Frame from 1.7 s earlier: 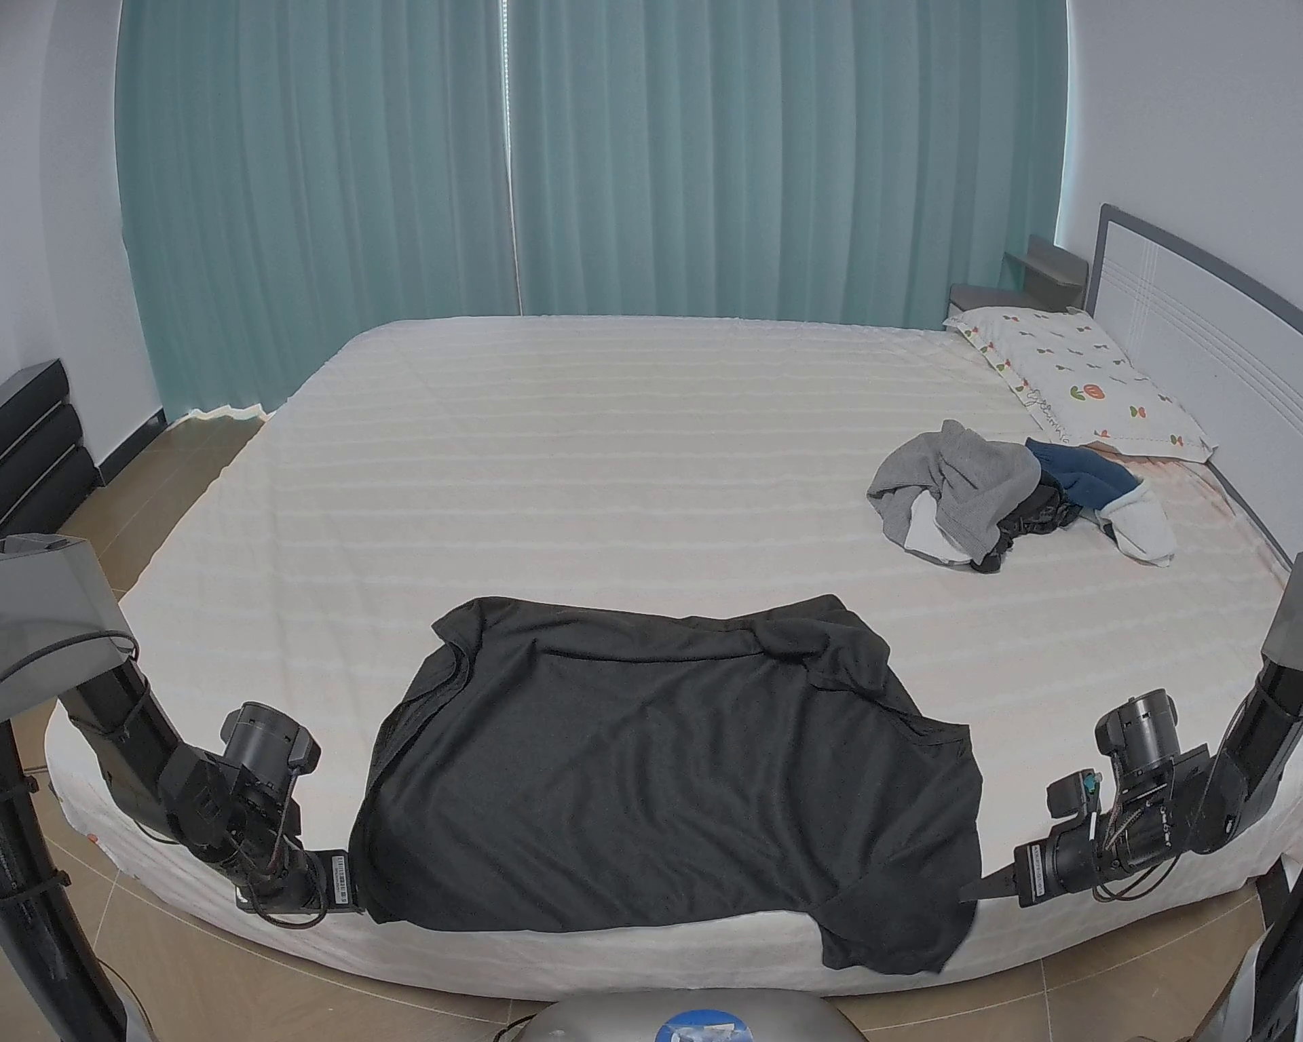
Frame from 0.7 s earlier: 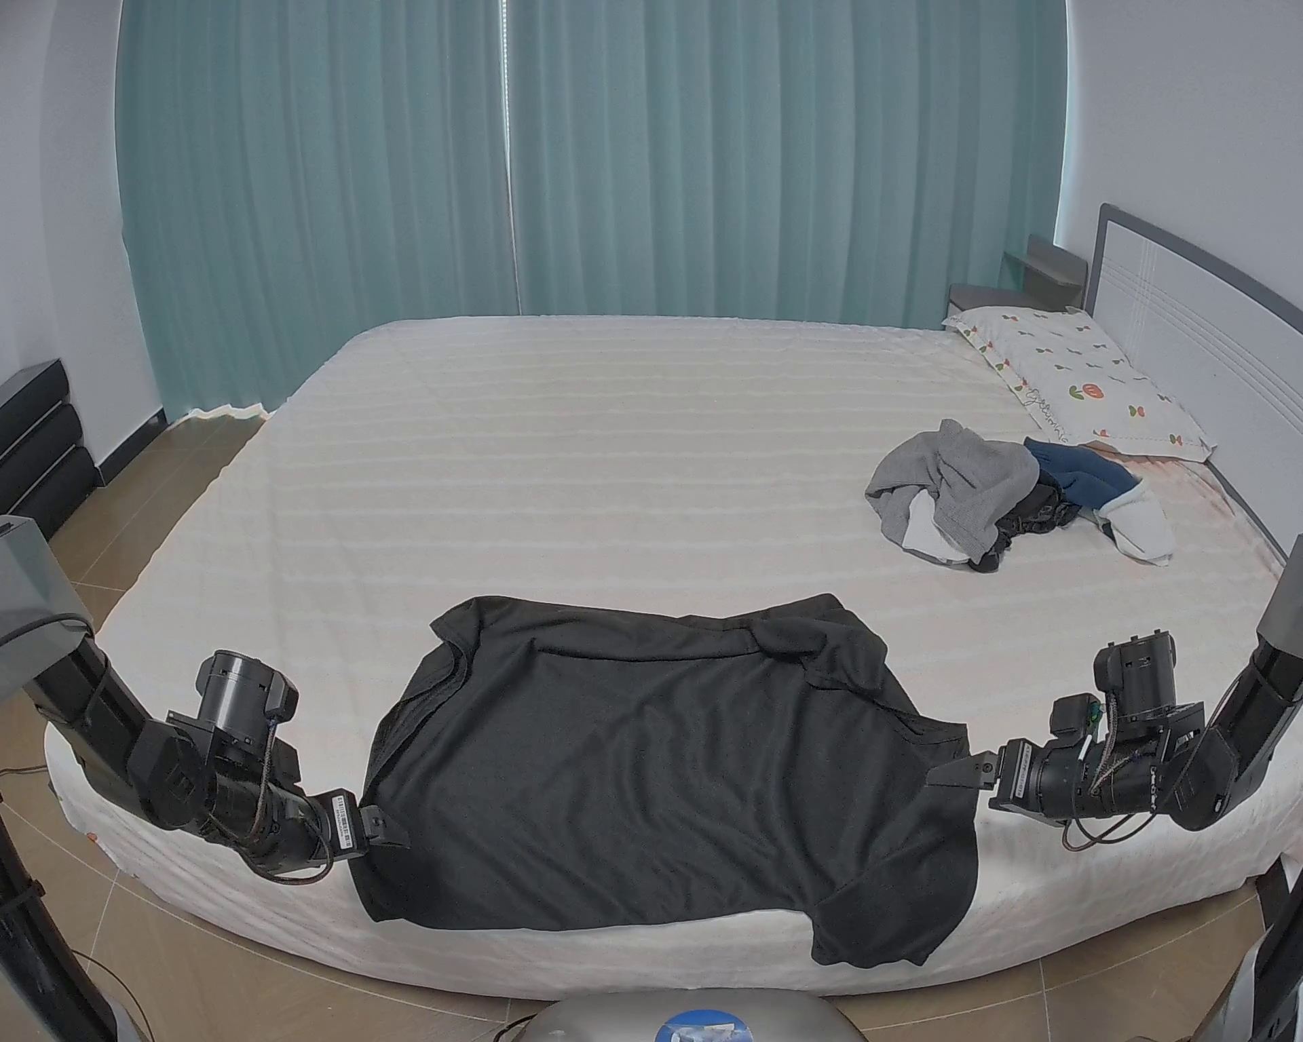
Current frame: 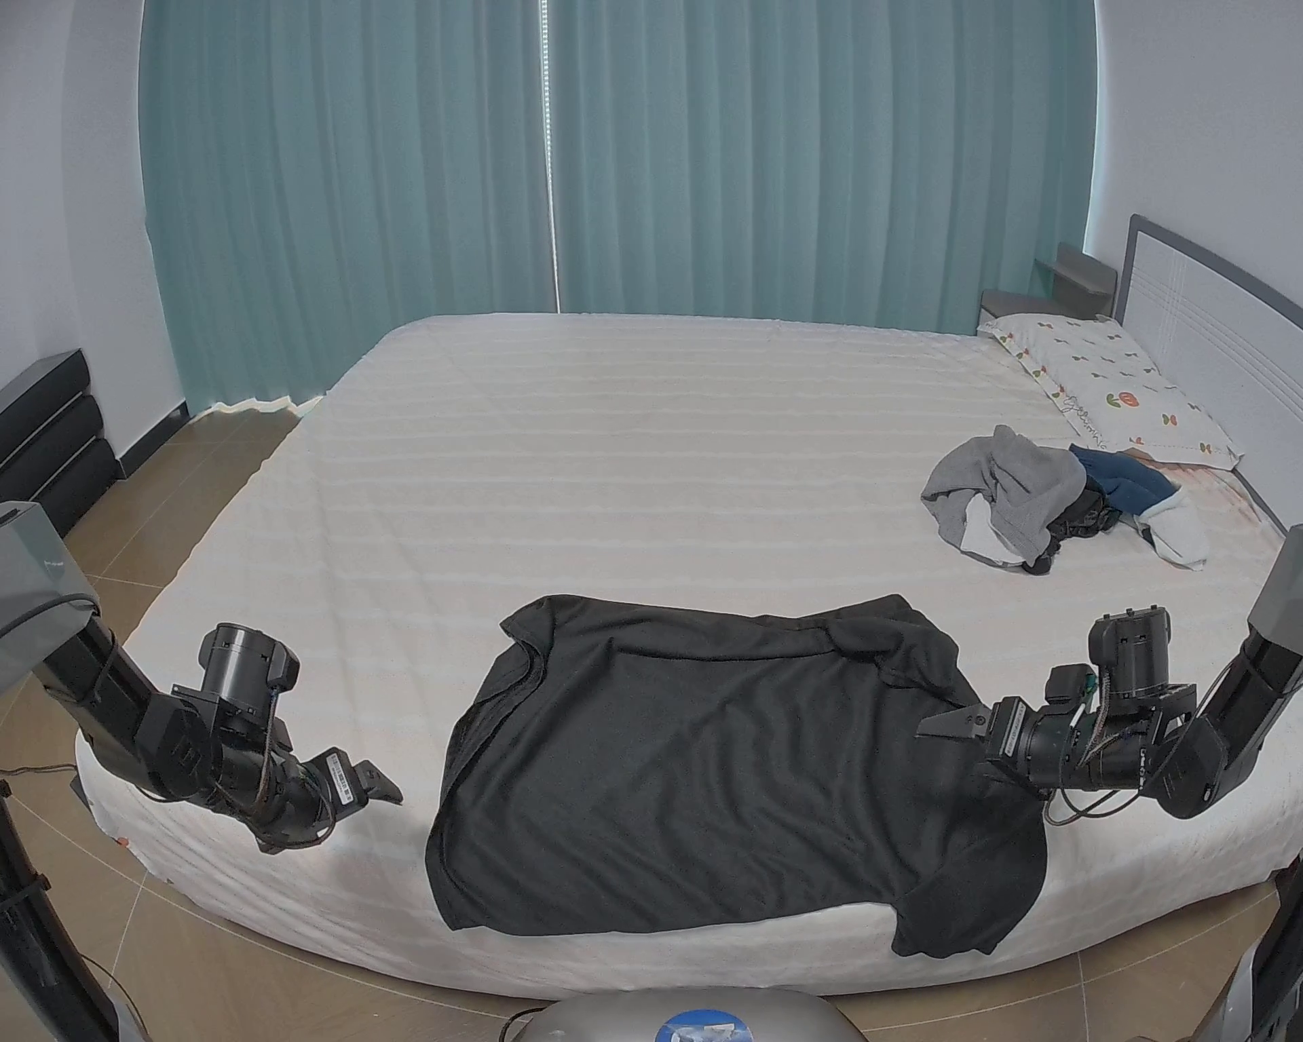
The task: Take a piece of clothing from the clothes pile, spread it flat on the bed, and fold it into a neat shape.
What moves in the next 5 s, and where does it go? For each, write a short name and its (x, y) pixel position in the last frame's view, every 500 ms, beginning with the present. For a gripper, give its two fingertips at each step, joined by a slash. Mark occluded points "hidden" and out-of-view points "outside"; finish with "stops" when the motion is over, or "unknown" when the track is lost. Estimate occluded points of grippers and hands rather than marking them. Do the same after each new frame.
black T-shirt: (741, 775) (744, 796) (747, 818) stops
robot's left gripper: (323, 841)/(402, 802) (340, 839)/(417, 794) (359, 849)/(436, 802) (365, 855)/(442, 810) (367, 854)/(443, 807) (367, 856)/(443, 809) (367, 859)/(443, 812) (367, 859)/(444, 812) (368, 856)/(444, 809) (383, 798)/(450, 738) (443, 735)/(509, 678)
robot's right gripper: (929, 717)/(983, 759) (930, 671)/(984, 719) (919, 653)/(974, 699) (930, 663)/(941, 671) (930, 594)/(938, 600) (911, 680)/(971, 715) (916, 711)/(982, 736) (918, 700)/(956, 713) (940, 639)/(943, 642) (941, 602)/(944, 605) (932, 602)/(938, 610)

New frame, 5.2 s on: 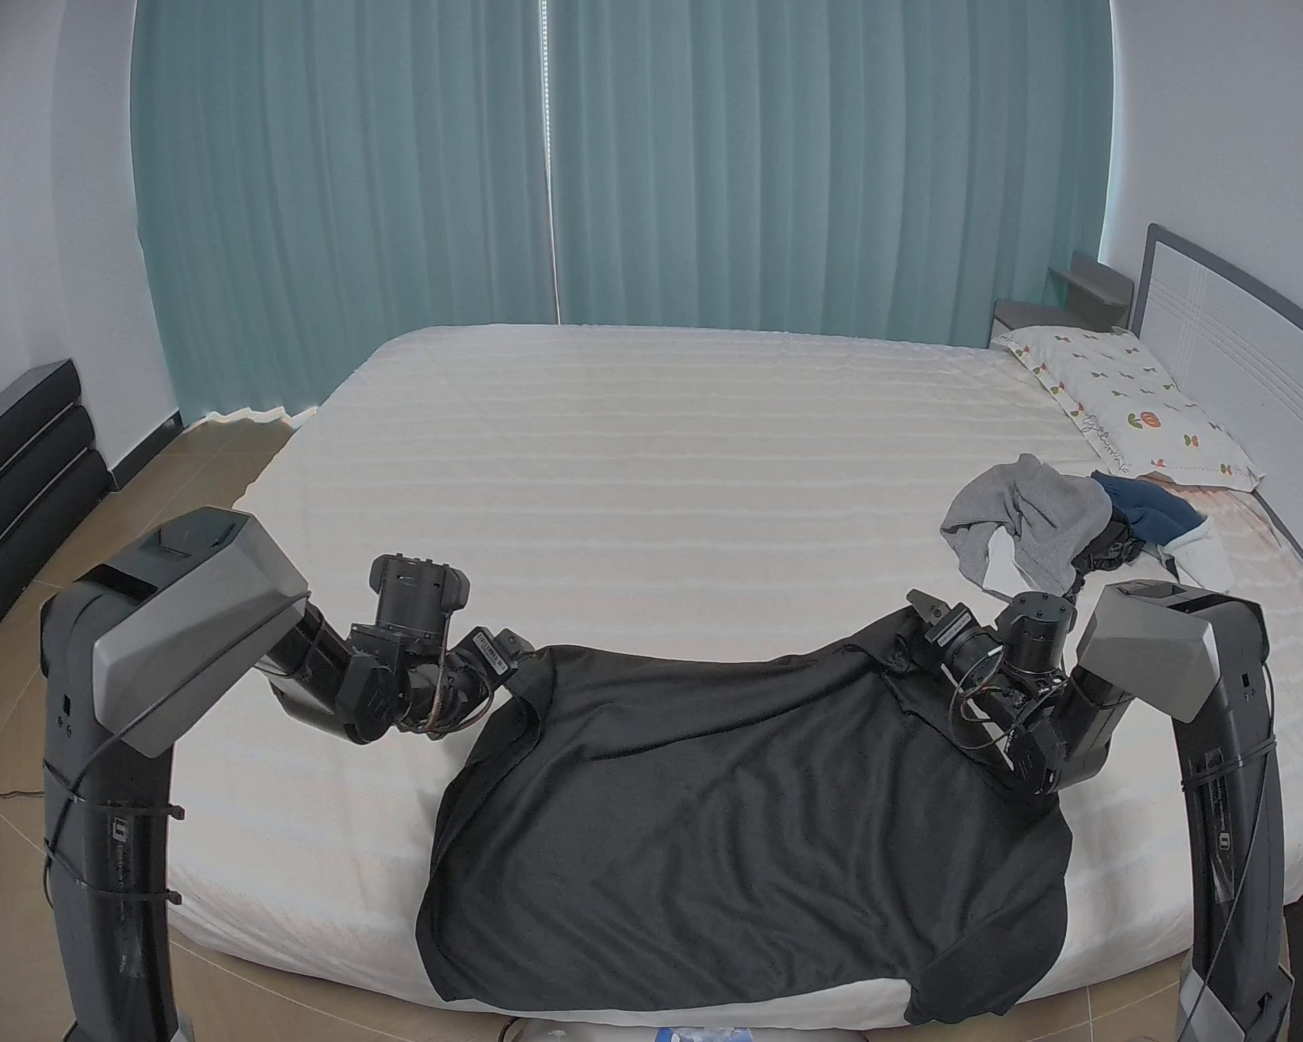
robot's left gripper: (464, 711)/(528, 654) (486, 698)/(545, 650) (498, 626)/(501, 622) (464, 583)/(466, 579) (454, 581)/(457, 578) (455, 598)/(457, 595) (429, 644)/(474, 584) (424, 668)/(470, 606) stops
robot's right gripper: (917, 588)/(947, 631) (909, 600)/(943, 653) (906, 604)/(940, 657) (913, 590)/(946, 643) (929, 573)/(960, 626) (919, 599)/(954, 654) (897, 618)/(949, 665) (840, 638)/(900, 681) (836, 615)/(898, 660) (851, 530)/(903, 584) (905, 526)/(941, 583)

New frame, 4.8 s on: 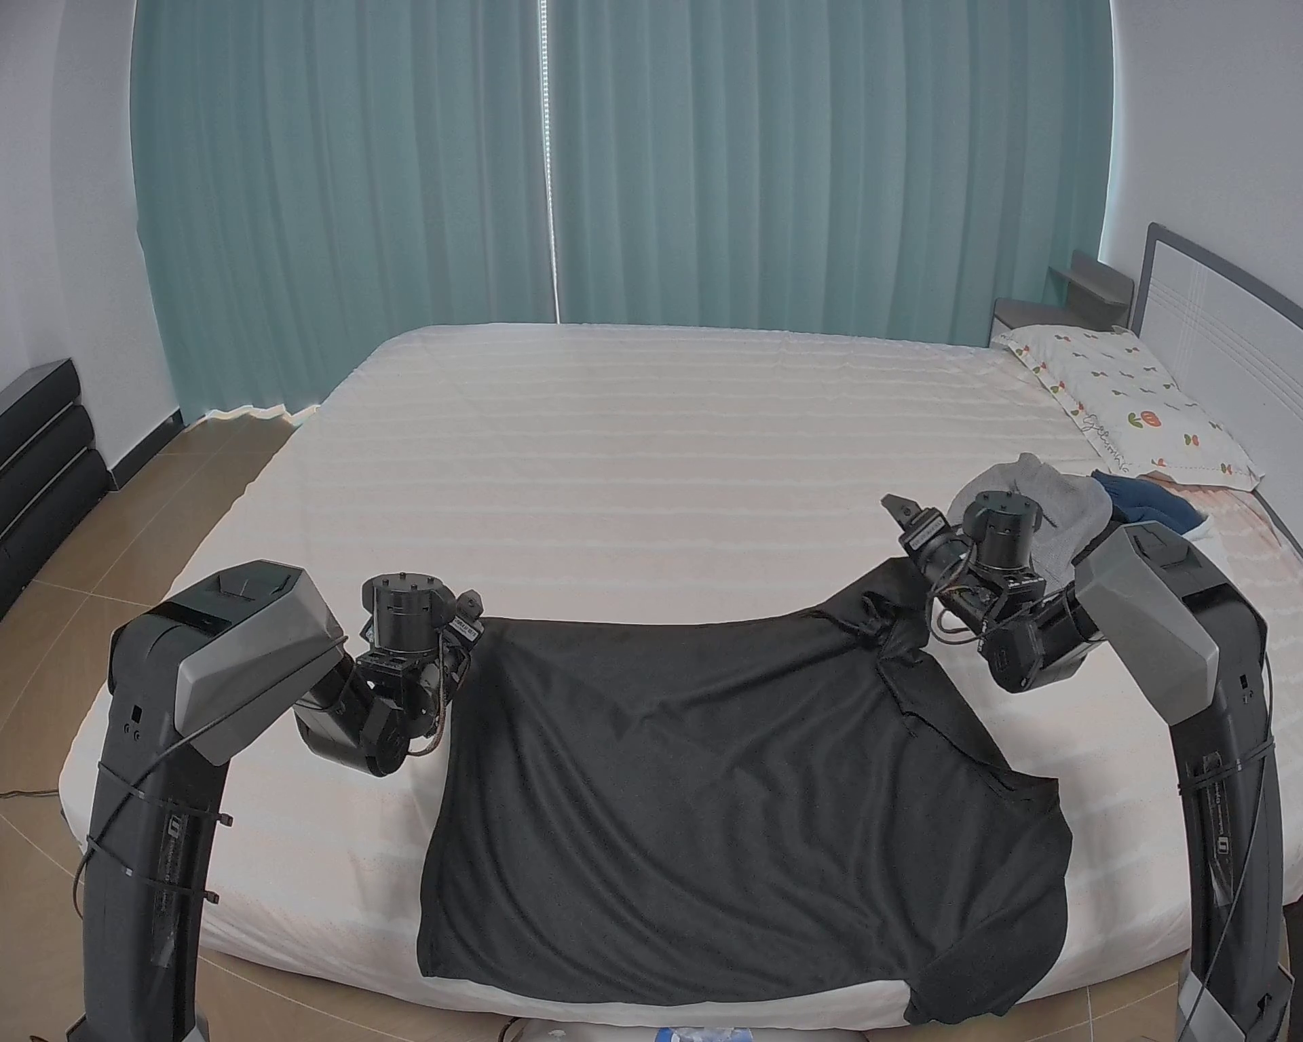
black T-shirt: (741, 808) (741, 810) (741, 812) (741, 812) (741, 812) (741, 810) (745, 810) (745, 810) (737, 808) (711, 802) (709, 800)
robot's left gripper: (426, 662)/(473, 600) (427, 664)/(475, 602) (428, 666)/(476, 605) (429, 667)/(477, 605) (429, 668)/(477, 607) (429, 668)/(477, 607) (429, 668)/(477, 606) (426, 669)/(474, 607) (444, 680)/(496, 617) stops
robot's right gripper: (895, 494)/(933, 552) (906, 553)/(943, 609) (907, 572)/(955, 622) (859, 601)/(900, 666) (843, 639)/(887, 701) (881, 618)/(927, 675) (938, 592)/(978, 651) (966, 563)/(989, 631) (977, 567)/(998, 636) (963, 590)/(992, 653) (950, 639)/(990, 693)

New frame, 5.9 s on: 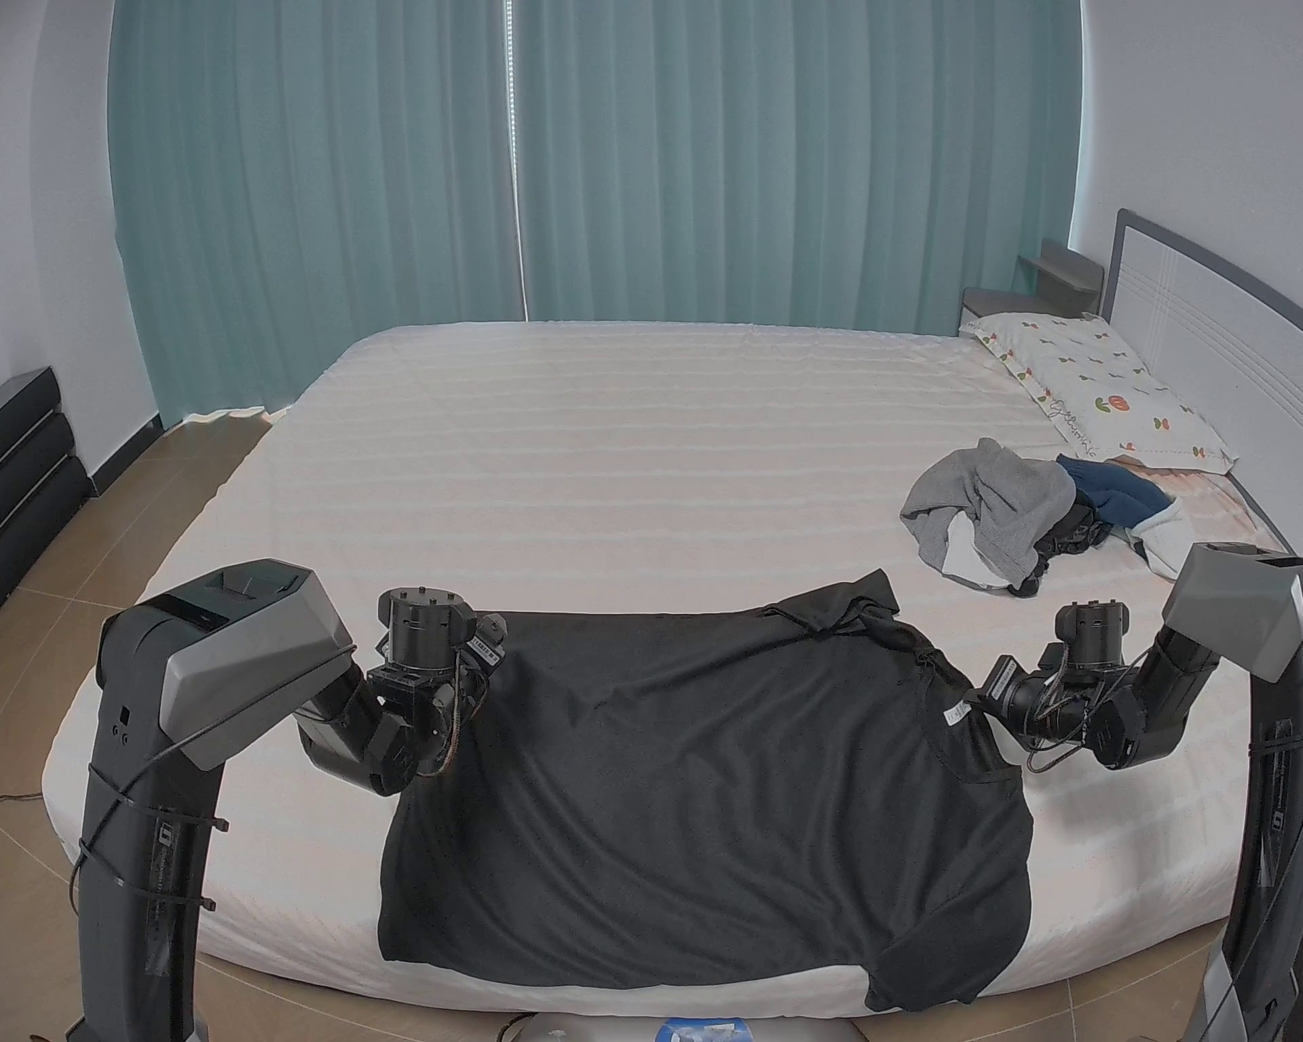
robot's right gripper: (971, 689)/(973, 692) (986, 667)/(989, 670) (972, 632)/(1011, 674) (880, 592)/(928, 647) (789, 583)/(842, 637) (788, 569)/(841, 622) (812, 589)/(819, 596) (822, 542)/(826, 545) (792, 521)/(850, 559) (859, 528)/(914, 571) (857, 562)/(910, 605)

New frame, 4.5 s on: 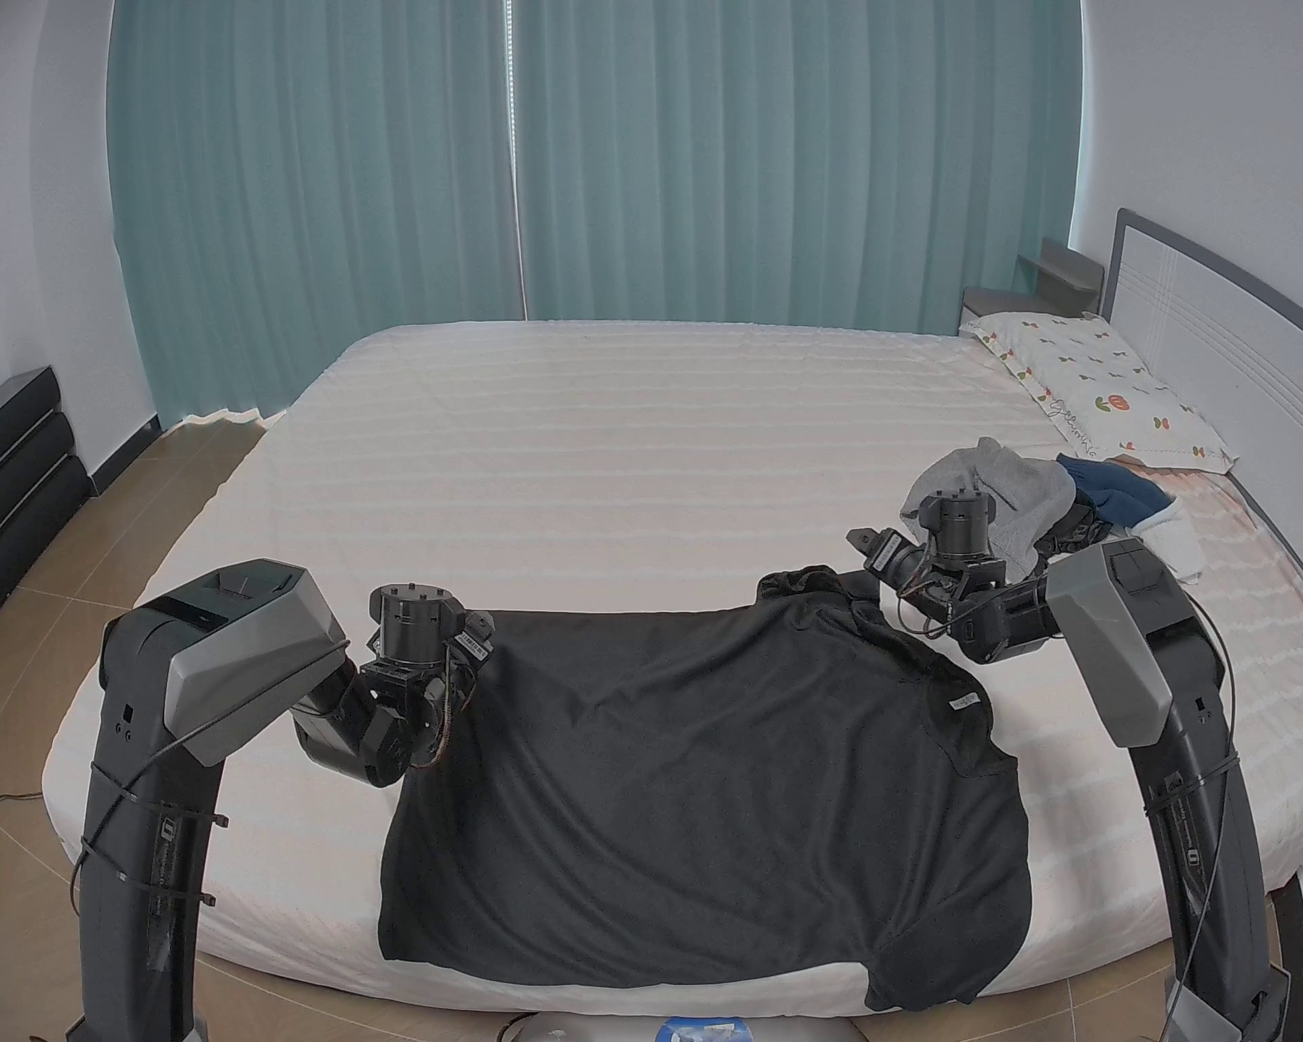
robot's right gripper: (859, 528)/(914, 571) (857, 562)/(910, 605) (892, 560)/(894, 563) (897, 557)/(906, 565) (885, 593)/(942, 627) (886, 616)/(951, 626) (893, 629)/(934, 635) (940, 620)/(943, 621) (958, 615)/(961, 616) (927, 594)/(984, 621) (891, 570)/(952, 597)

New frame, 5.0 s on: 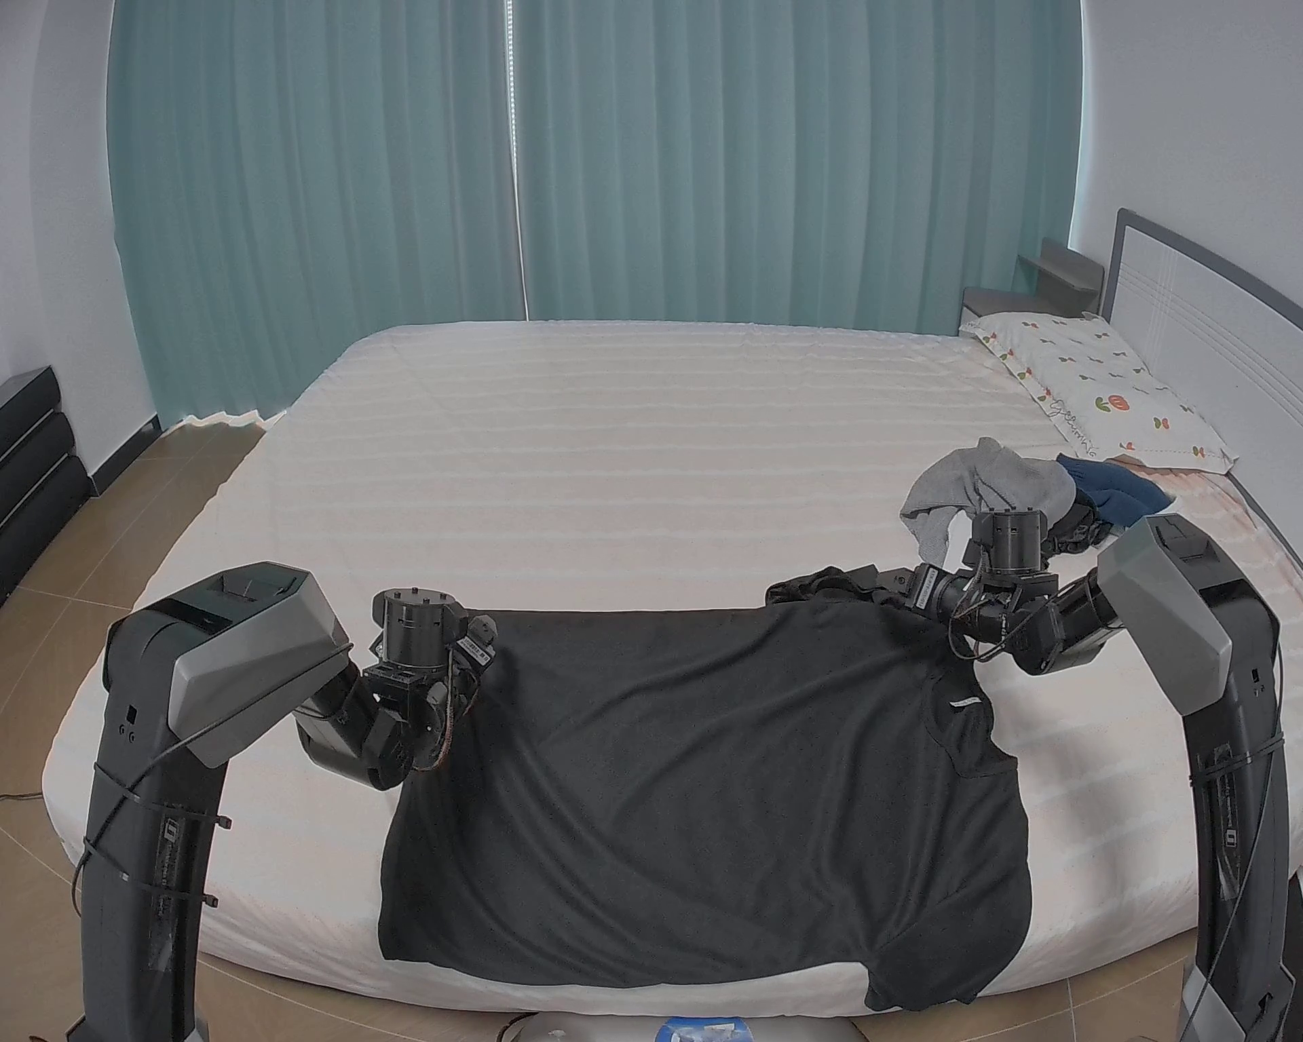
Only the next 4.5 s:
black T-shirt: (711, 790) (711, 790) (711, 789) (711, 788) (711, 788) (711, 788) (711, 749) (713, 716) (684, 711) (650, 717)
robot's left gripper: (434, 685)/(487, 626) (435, 687)/(488, 628) (436, 688)/(490, 629) (436, 687)/(489, 628) (426, 679)/(479, 618) (414, 664)/(469, 599) (397, 797)/(452, 730) (396, 807)/(451, 739) (398, 809)/(453, 741) (343, 797)/(403, 737)
robot's right gripper: (891, 570)/(952, 597) (885, 581)/(943, 610) (920, 579)/(924, 580) (920, 574)/(932, 582) (916, 571)/(971, 608) (943, 634)/(1000, 674) (953, 694)/(999, 752) (971, 704)/(1015, 760) (969, 730)/(1017, 780) (942, 740)/(992, 784)

